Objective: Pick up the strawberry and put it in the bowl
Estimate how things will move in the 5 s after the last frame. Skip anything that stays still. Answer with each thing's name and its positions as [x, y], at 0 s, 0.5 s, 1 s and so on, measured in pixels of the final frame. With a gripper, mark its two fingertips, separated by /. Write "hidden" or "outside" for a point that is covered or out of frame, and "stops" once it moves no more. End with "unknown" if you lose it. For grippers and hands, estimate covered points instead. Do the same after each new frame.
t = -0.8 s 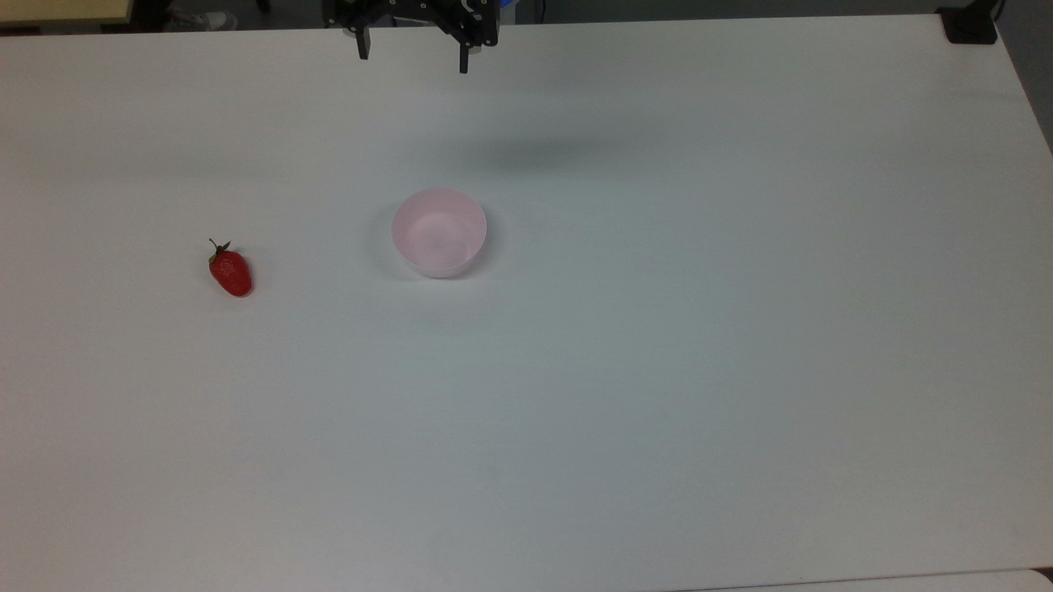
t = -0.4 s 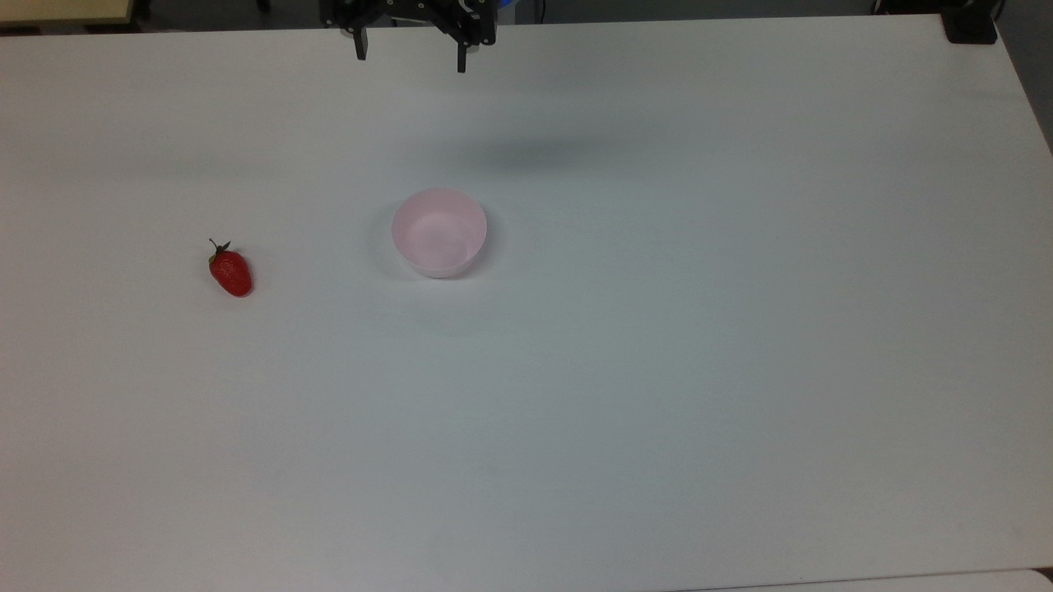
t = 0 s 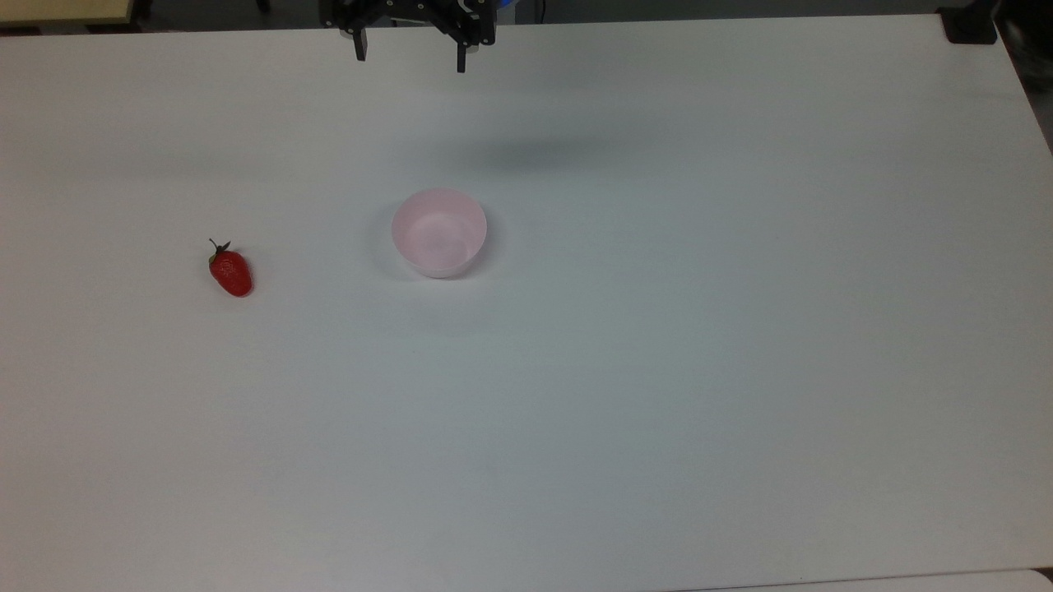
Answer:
red strawberry: [230, 270] [230, 270] [230, 270] [230, 270] [230, 270] [230, 270] [232, 270] [295, 243] [383, 220] [435, 224] [436, 245]
gripper: [368, 57]/[459, 69] [312, 62]/[403, 61] [234, 86]/[322, 78] [189, 163]/[271, 158] [183, 231]/[258, 226] [202, 276]/[263, 271] [227, 291]/[261, 288] [266, 266]/[300, 263] [382, 234]/[417, 234] [421, 234]/[458, 237] [388, 181]/[468, 189]

